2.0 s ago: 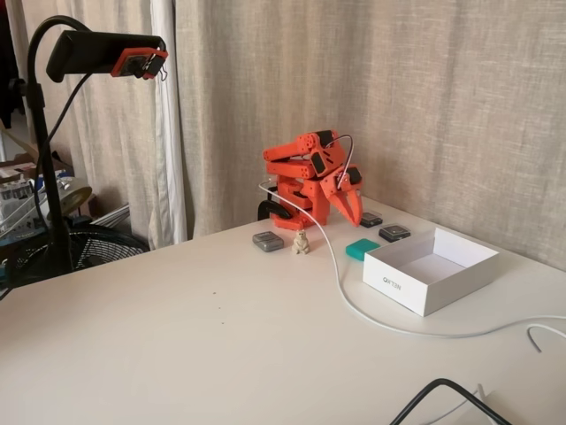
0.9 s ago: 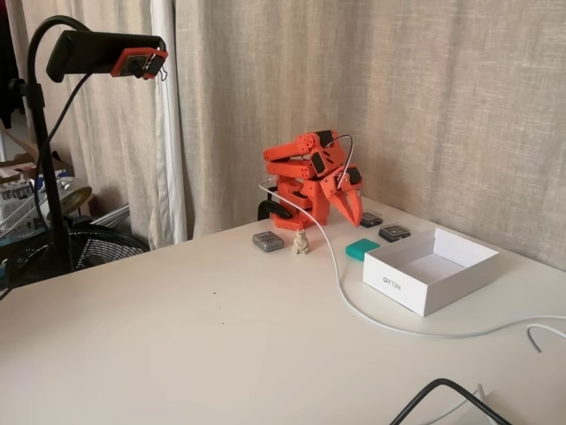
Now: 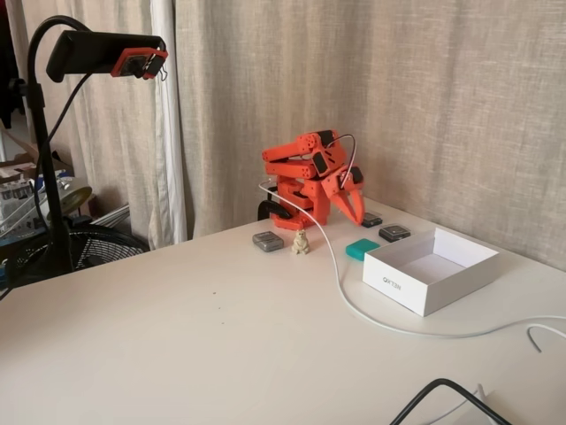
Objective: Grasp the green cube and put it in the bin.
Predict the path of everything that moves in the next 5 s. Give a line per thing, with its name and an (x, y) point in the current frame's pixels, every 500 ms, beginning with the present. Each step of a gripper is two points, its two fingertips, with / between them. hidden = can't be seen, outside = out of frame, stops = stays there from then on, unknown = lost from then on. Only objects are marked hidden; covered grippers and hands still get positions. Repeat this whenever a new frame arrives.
gripper: (360, 224)/(361, 224) (394, 177)/(414, 165) (397, 154)/(428, 141) (371, 210)/(403, 216) (375, 213)/(408, 216) (398, 193)/(436, 188) (395, 217)/(431, 214) (390, 233)/(423, 236) (383, 235)/(414, 241) (380, 223)/(410, 228) (372, 223)/(400, 230)

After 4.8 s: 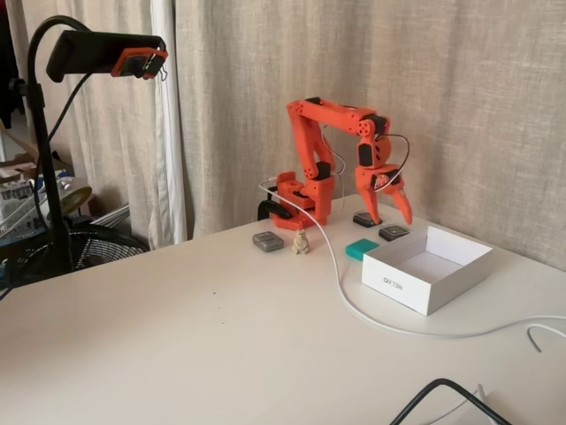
teal-green block: (363, 250) (363, 250) (362, 253) (361, 255) (358, 258) (357, 262) (357, 263) (357, 263) (356, 262) (355, 262) (360, 254)
gripper: (380, 222)/(409, 227) (373, 227)/(401, 233) (366, 242)/(393, 253) (362, 248)/(388, 260) (355, 252)/(384, 264) (348, 260)/(375, 272) (344, 262)/(370, 276) (343, 260)/(369, 276) (344, 261)/(367, 276) (345, 263)/(364, 275) (355, 262)/(376, 272)

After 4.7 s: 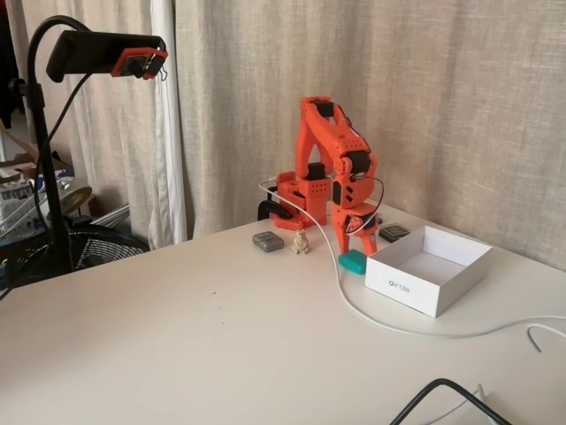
teal-green block: (355, 262) (363, 249) (372, 236) (429, 229) (452, 274) stops
gripper: (345, 263)/(365, 275) (362, 260)/(384, 267) (365, 238)/(389, 241) (426, 241)/(453, 230) (428, 243)/(477, 224) (439, 222)/(484, 195) (414, 180)/(449, 147) (392, 197)/(419, 162) (389, 207)/(412, 175) (382, 220)/(392, 211) (367, 228)/(367, 228)

